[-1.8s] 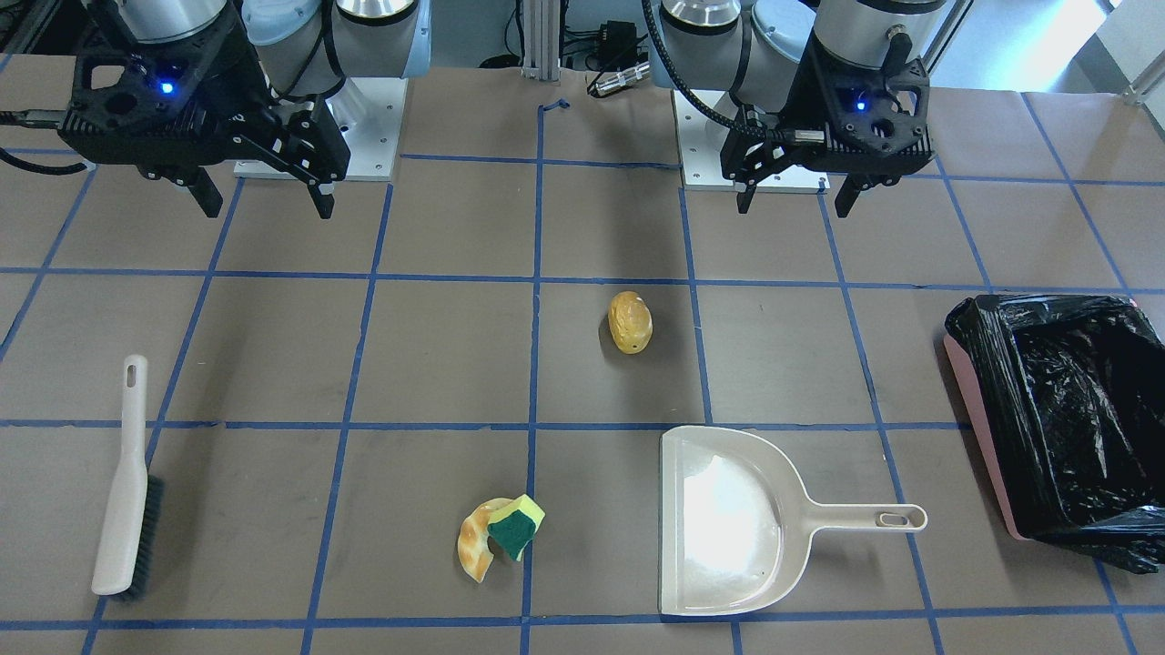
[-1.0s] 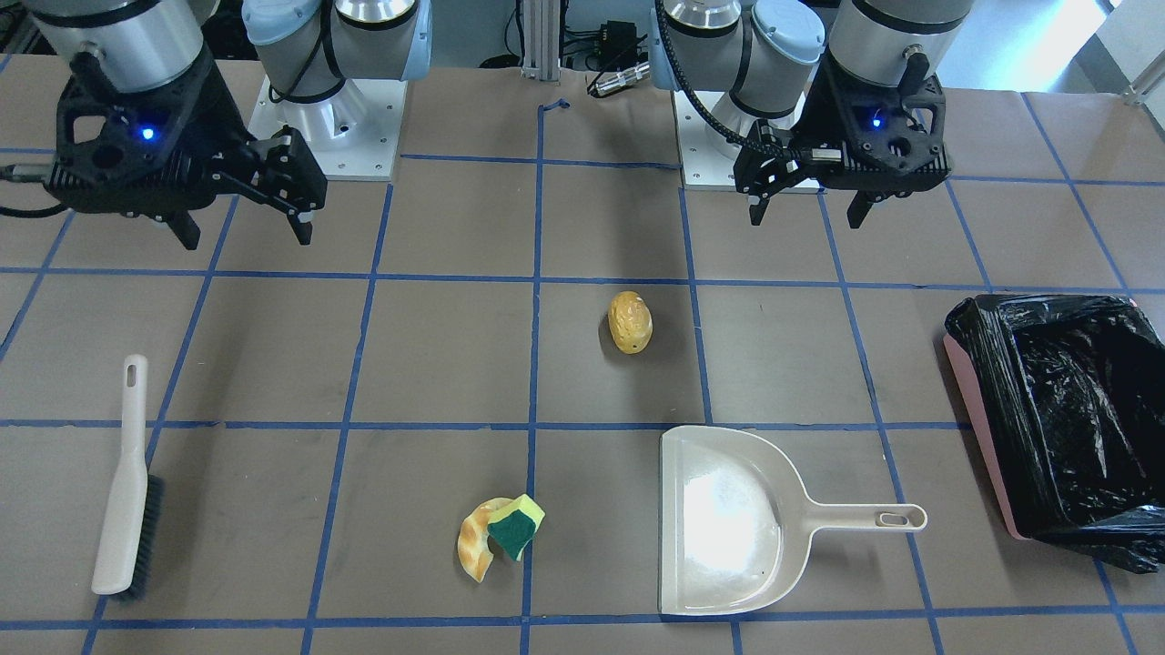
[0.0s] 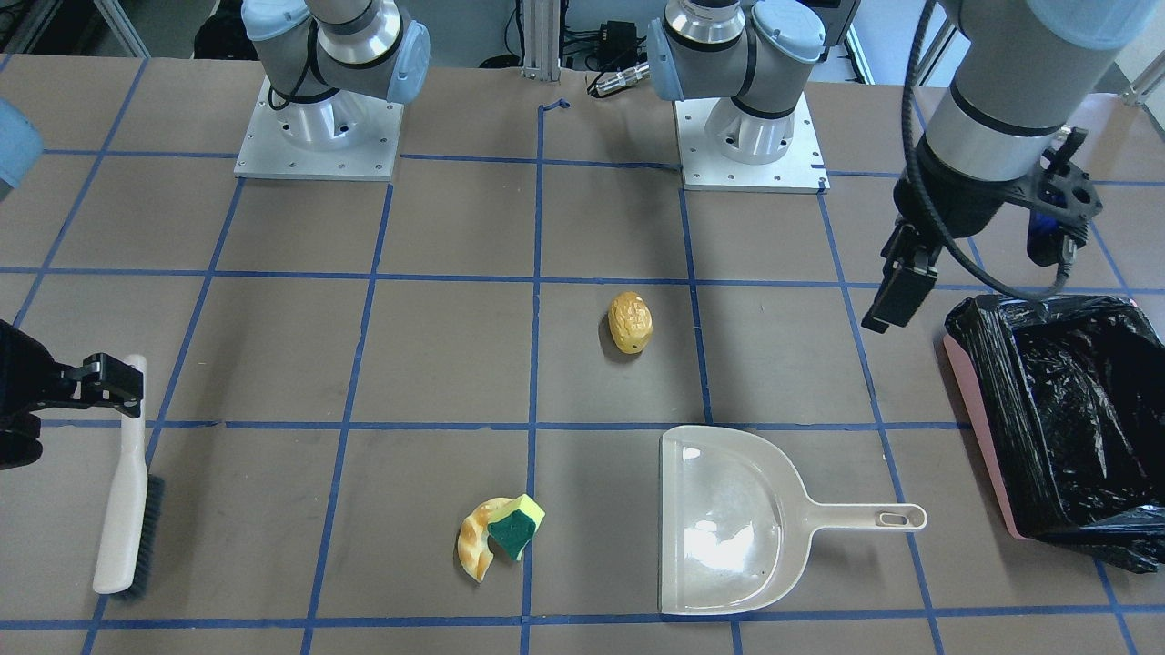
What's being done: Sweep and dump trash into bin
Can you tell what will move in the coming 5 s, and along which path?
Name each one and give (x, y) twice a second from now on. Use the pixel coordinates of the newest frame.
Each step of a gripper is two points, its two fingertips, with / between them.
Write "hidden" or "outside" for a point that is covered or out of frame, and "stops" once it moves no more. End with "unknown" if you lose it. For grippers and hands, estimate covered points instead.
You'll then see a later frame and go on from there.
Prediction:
white hand brush: (127, 495) (127, 495) (127, 495) (127, 495) (127, 495) (127, 495) (127, 495) (139, 494) (185, 492) (314, 483) (422, 482)
beige dustpan: (746, 520) (746, 520) (746, 520) (746, 520) (746, 520) (752, 526) (760, 534) (754, 538) (701, 528) (683, 528) (679, 532)
robot's left gripper: (889, 268)/(873, 333) (902, 388)/(916, 462) (891, 470)/(912, 548) (876, 494)/(892, 567) (869, 489)/(884, 561) (861, 503)/(872, 554) (874, 517)/(880, 544) (882, 527)/(888, 555) (816, 510)/(821, 537) (794, 504)/(800, 530) (794, 509)/(800, 535)
robot's right gripper: (132, 412)/(38, 431) (164, 411)/(83, 432) (171, 398)/(97, 416) (158, 389)/(94, 400) (166, 388)/(103, 397) (160, 393)/(109, 400) (148, 396)/(123, 399) (144, 396)/(122, 398) (204, 388)/(180, 388) (362, 373)/(340, 370) (461, 377)/(441, 374)

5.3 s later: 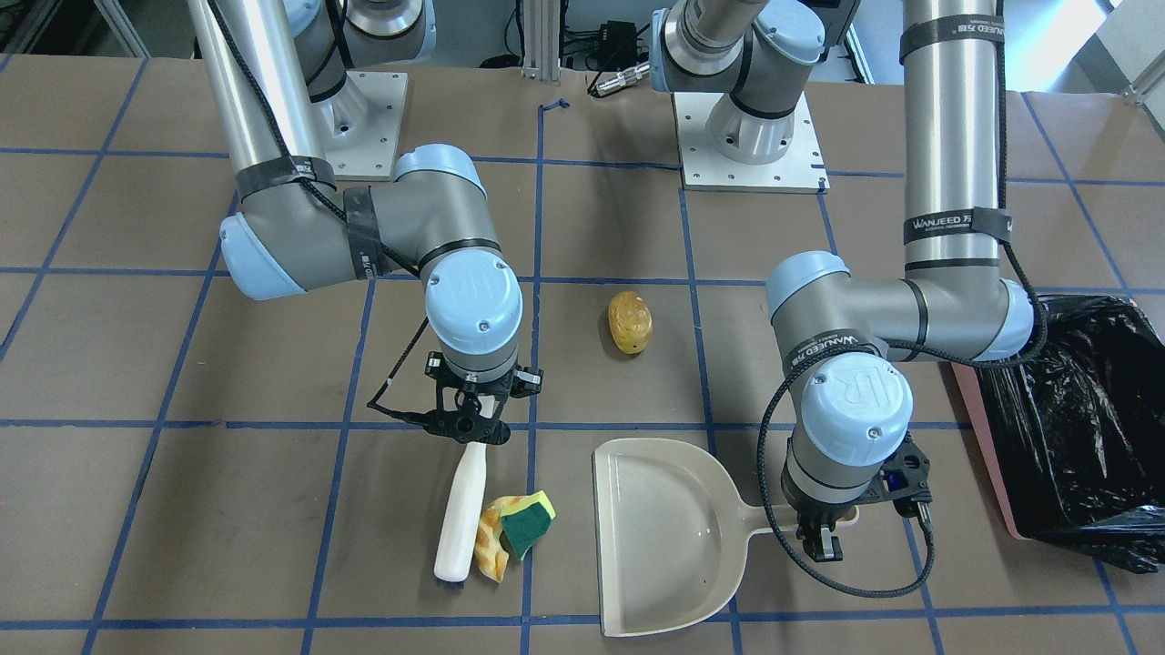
white hand brush: (464, 489) (500, 494) (532, 503) (564, 513) (589, 519) (516, 471) (510, 365) (521, 305) (543, 289) (565, 274) (582, 278)
beige dustpan: (681, 535) (692, 537) (694, 538) (695, 539) (696, 540) (702, 528) (783, 483) (811, 442) (786, 407) (761, 372) (748, 360)
croissant: (497, 535) (532, 537) (580, 541) (629, 545) (676, 549) (680, 541) (758, 497) (785, 456) (763, 421) (740, 385) (728, 373)
yellow and green sponge: (528, 524) (565, 535) (616, 543) (668, 551) (718, 558) (726, 552) (803, 509) (830, 468) (805, 430) (781, 393) (767, 381)
robot's left gripper: (799, 510)/(805, 536) (813, 511)/(819, 537) (814, 515)/(821, 541) (814, 515)/(821, 541) (812, 514)/(818, 540) (823, 510)/(828, 537) (930, 487)/(937, 514) (924, 411)/(930, 434) (885, 349)/(892, 370) (861, 339)/(867, 358) (849, 338)/(854, 357)
robot's right gripper: (498, 393)/(479, 390) (541, 398)/(523, 394) (603, 406)/(584, 403) (659, 408)/(641, 406) (608, 410)/(588, 409) (543, 363)/(522, 359) (534, 258)/(514, 253) (561, 187)/(543, 182) (595, 183)/(579, 176) (621, 188)/(606, 182) (624, 191)/(609, 185)

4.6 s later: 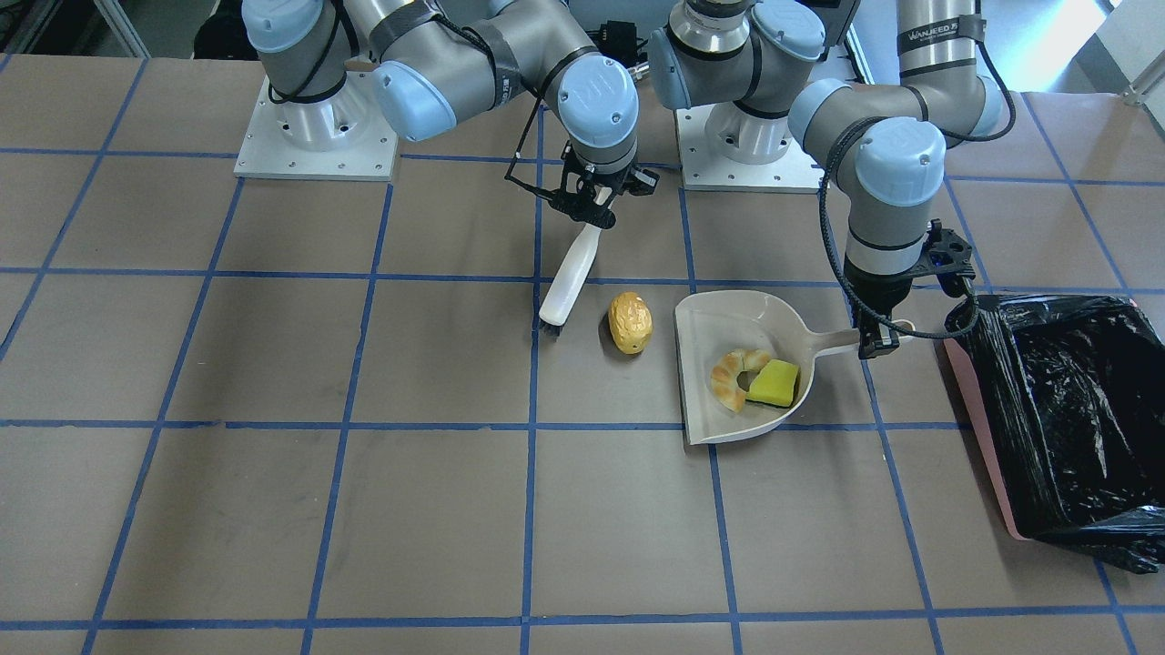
white hand brush: (572, 269) (586, 282) (602, 295) (646, 312) (689, 329) (700, 334) (695, 335) (621, 342) (468, 378) (335, 417) (250, 448)
beige dustpan: (754, 362) (745, 359) (737, 357) (738, 357) (739, 358) (736, 358) (731, 358) (723, 356) (746, 354) (824, 349) (934, 342)
yellow-brown potato: (630, 322) (633, 324) (636, 326) (677, 349) (717, 372) (740, 362) (755, 346) (747, 344) (773, 345) (854, 342) (966, 335)
croissant: (734, 375) (725, 372) (717, 369) (727, 374) (737, 379) (734, 379) (726, 377) (697, 377) (710, 378) (787, 374) (902, 366)
yellow and green sponge: (774, 382) (764, 380) (756, 379) (760, 380) (764, 382) (754, 386) (742, 391) (733, 390) (756, 394) (837, 392) (953, 385)
robot's left gripper: (859, 339)/(865, 358) (846, 339)/(851, 357) (843, 341)/(847, 360) (843, 343)/(848, 362) (843, 344)/(848, 363) (841, 345)/(845, 363) (836, 346)/(841, 366) (824, 347)/(828, 366) (855, 347)/(859, 369) (945, 352)/(956, 377) (1087, 343)/(1102, 366)
robot's right gripper: (622, 189)/(607, 182) (626, 196)/(611, 190) (650, 217)/(634, 212) (696, 238)/(680, 236) (727, 252)/(710, 251) (731, 249)/(714, 249) (727, 249)/(710, 248) (661, 254)/(643, 253) (519, 271)/(499, 268) (329, 322)/(307, 319) (200, 371)/(179, 370)

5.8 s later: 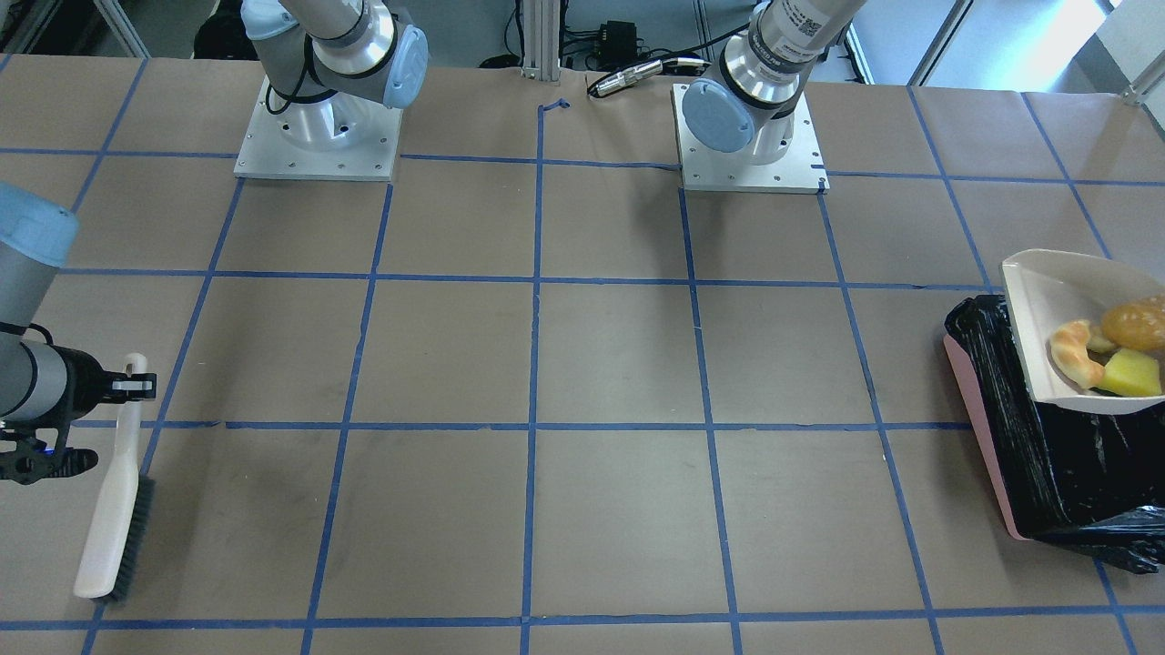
beige dustpan: (1105, 331) (1132, 365) (1158, 399) (1158, 408) (1158, 418) (1158, 427) (1156, 419) (1153, 411) (1151, 410) (1149, 409) (1048, 467)
yellow-brown potato: (1139, 324) (1146, 340) (1152, 355) hidden hidden hidden hidden (1097, 377) stops
croissant: (1078, 353) (1117, 382) (1156, 409) (1157, 406) (1158, 403) (1159, 400) (1124, 419) (1096, 435) stops
yellow and green sponge: (1130, 373) hidden hidden hidden hidden hidden hidden (1032, 371) stops
robot's right gripper: (149, 393)/(128, 394) (154, 393)/(133, 393) (161, 395)/(126, 395) (146, 394)/(66, 395) (78, 307)/outside (134, 242)/(21, 242) (311, 219)/(204, 215) (339, 209)/(237, 205) stops

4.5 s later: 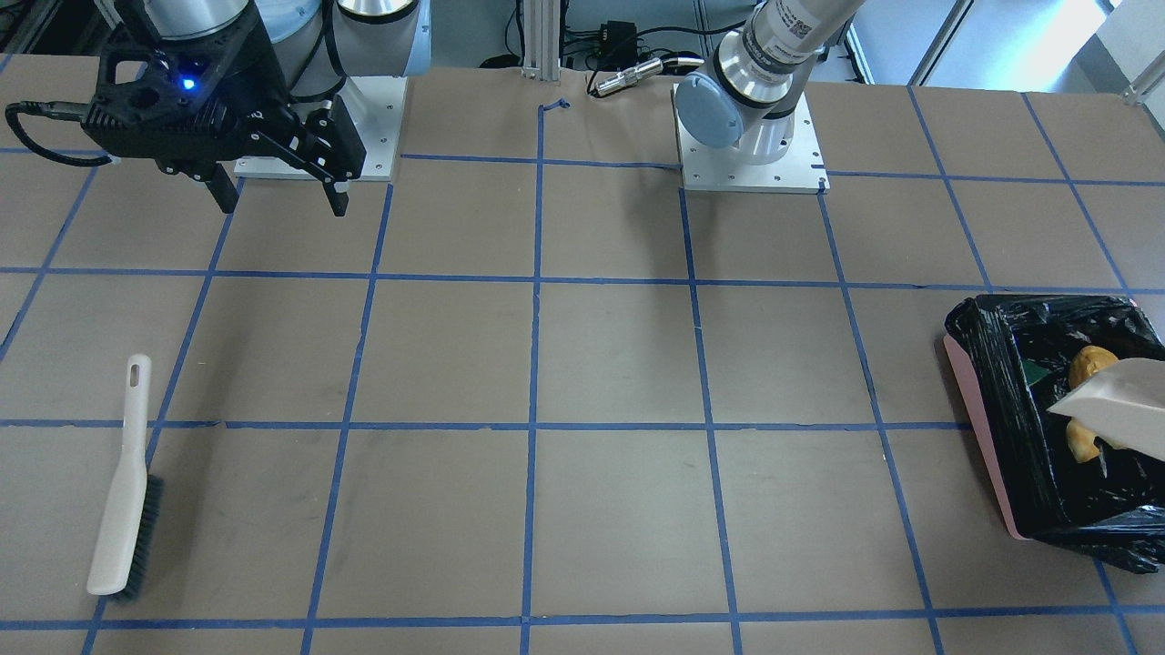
beige dustpan: (1149, 409) (1047, 468) (957, 492) (869, 511) (786, 529) (775, 529) (763, 529) (752, 529) stops
robot's left gripper: outside outside (1062, 527)/(1070, 556) (947, 532)/(955, 560) (913, 529)/(918, 557) (880, 518)/(884, 545) (873, 518)/(877, 545) (872, 522)/(877, 548) (872, 518)/(876, 545) (889, 496)/(897, 543) (888, 489)/(890, 541)

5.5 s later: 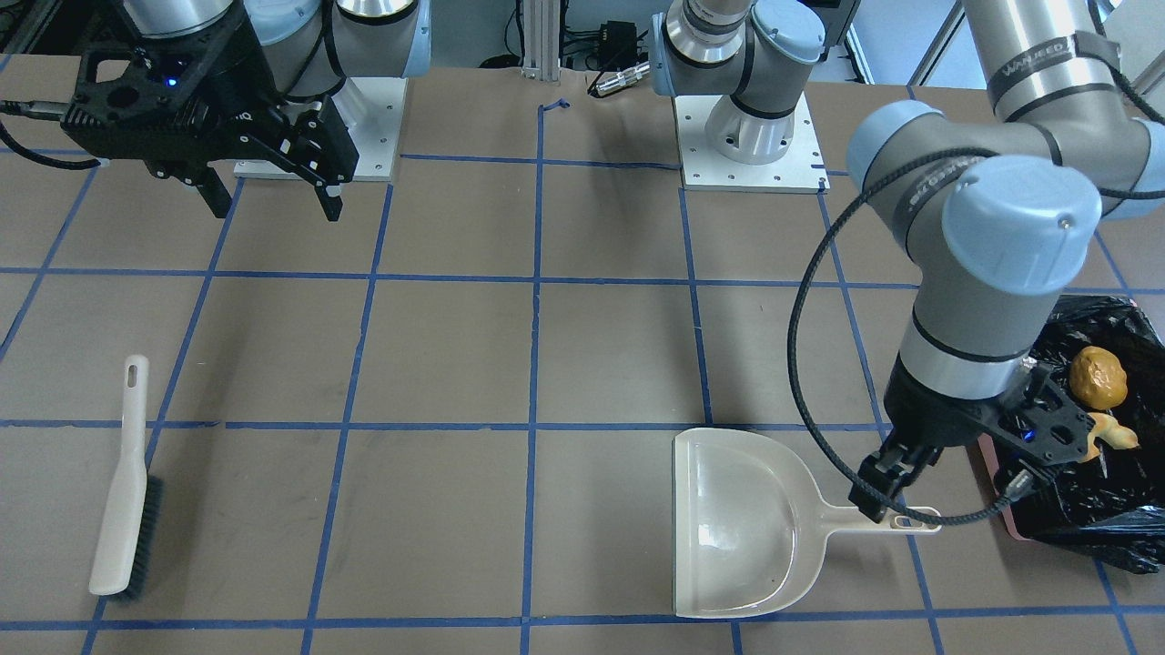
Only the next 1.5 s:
robot's left gripper: (913, 468)/(870, 517) (838, 413)/(766, 432) (856, 339)/(776, 344) (889, 275)/(804, 280)

